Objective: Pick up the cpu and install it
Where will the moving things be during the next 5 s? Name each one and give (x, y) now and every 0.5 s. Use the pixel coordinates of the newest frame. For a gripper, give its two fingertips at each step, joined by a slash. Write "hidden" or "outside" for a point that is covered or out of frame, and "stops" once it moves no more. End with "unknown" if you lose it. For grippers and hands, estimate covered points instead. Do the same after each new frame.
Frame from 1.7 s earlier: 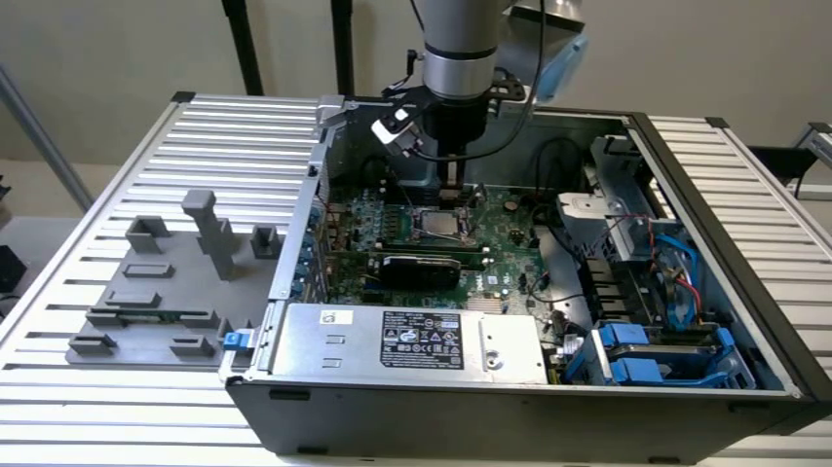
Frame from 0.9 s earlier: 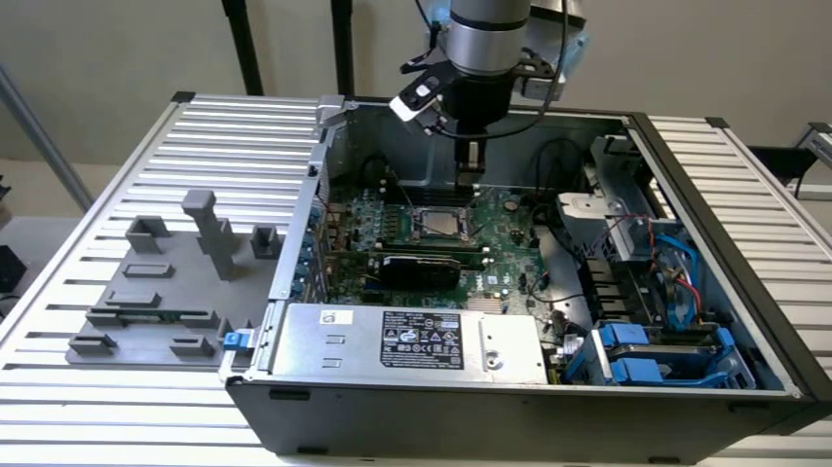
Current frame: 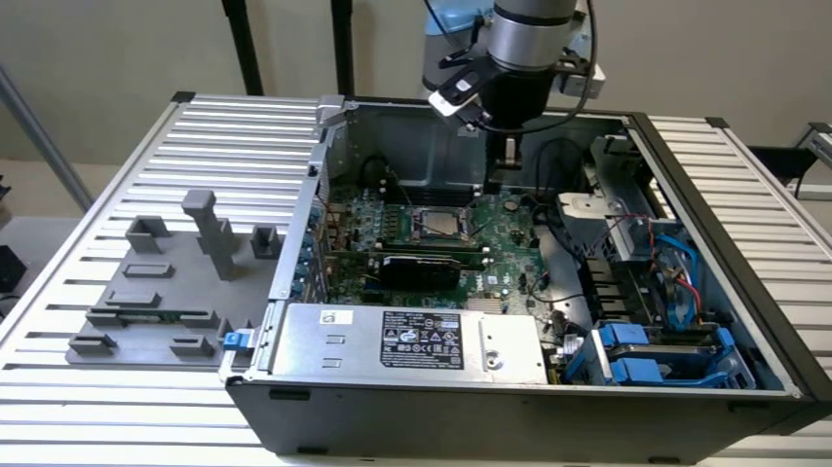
metal CPU socket locking lever: (477, 230) (477, 230) (477, 230) (477, 230) (475, 228) (471, 223) (467, 219) (463, 214) (457, 221) (452, 227) (446, 233)
gripper: (491, 193)/(491, 192) (508, 193)/(508, 193) (521, 197)/(521, 197) (520, 202)/(520, 202) (509, 207)/(509, 206) (496, 208)/(496, 208) (485, 207)/(485, 207) (474, 207)/(474, 207) (466, 207)/(466, 207) (456, 207)/(456, 207) (446, 209)/(446, 208)

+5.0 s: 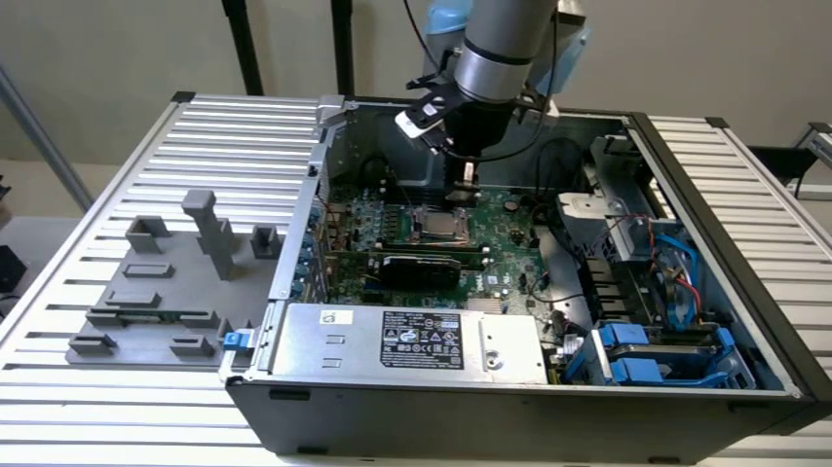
gripper: (446, 209)/(446, 208) (435, 210)/(435, 210) (424, 211)/(424, 211) (416, 213)/(416, 213) (416, 216)/(416, 216) (415, 219)/(415, 219) (415, 222)/(415, 222) (414, 225)/(414, 224) (413, 227)/(413, 226) (412, 224)/(412, 224) (412, 217)/(412, 217)

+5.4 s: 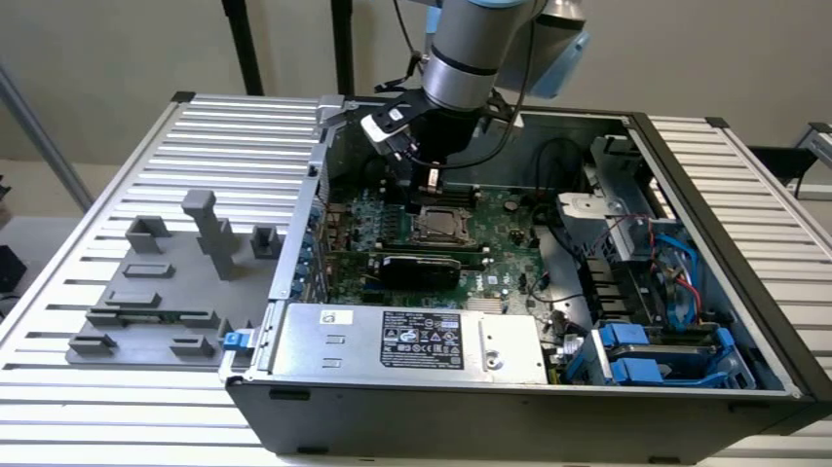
gripper: (412, 212)/(412, 212) (412, 212)/(412, 212) (412, 212)/(412, 212) (412, 212)/(412, 212) (404, 211)/(404, 211) (393, 210)/(393, 209) (389, 206)/(389, 206) stops

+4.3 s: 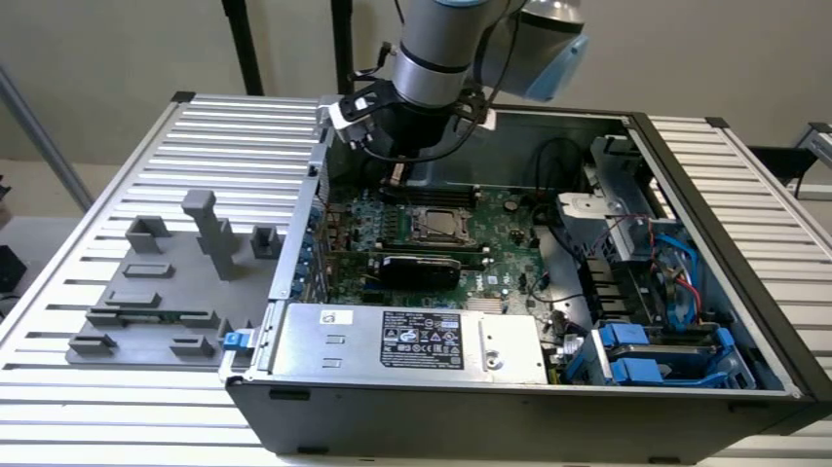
gripper: (390, 202)/(390, 202) (388, 202)/(388, 202) (389, 200)/(389, 200) (389, 197)/(389, 197) (389, 193)/(389, 193) (387, 190)/(388, 190) (385, 186)/(386, 186) (386, 182)/(386, 182) (387, 181)/(387, 180) (389, 180)/(389, 179) (392, 176)/(392, 176)

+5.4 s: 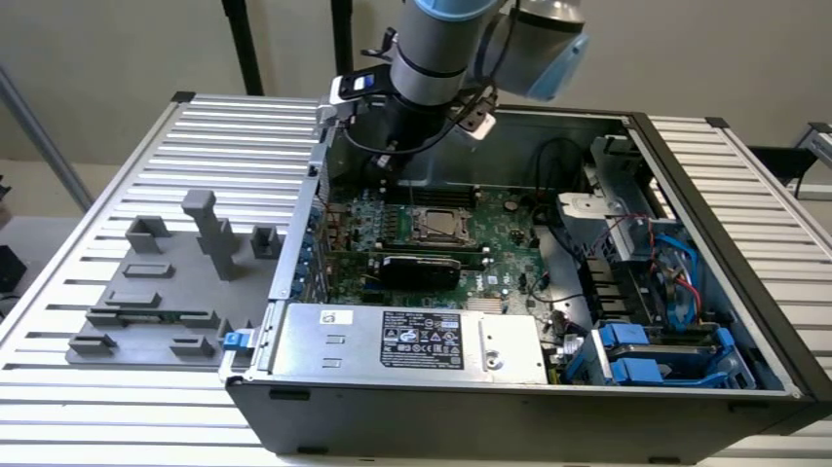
metal CPU socket locking lever: (412, 192) (416, 192) (422, 193) (428, 195) (429, 195) (429, 195) (430, 195) (431, 195) (433, 196) (435, 197) (439, 199)
gripper: (396, 176)/(396, 175) (406, 176)/(406, 176) (414, 177)/(414, 177) (415, 180)/(416, 180) (416, 185)/(416, 185) (415, 190)/(416, 190) (416, 194)/(416, 193) (417, 195)/(418, 195) (419, 196)/(419, 196) stops

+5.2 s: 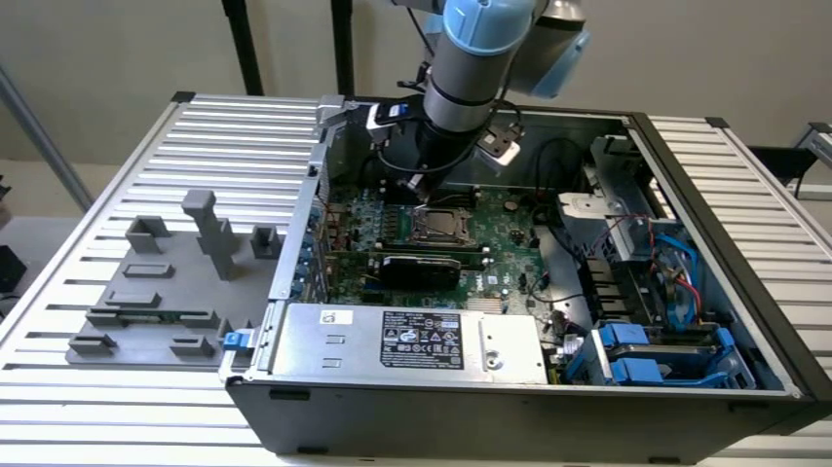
gripper: (424, 200)/(425, 200) (427, 201)/(428, 201) (432, 202)/(432, 202) (442, 203)/(442, 203) (444, 205)/(445, 204) (445, 205)/(445, 205) (445, 202)/(445, 202) (442, 200)/(442, 200) stops

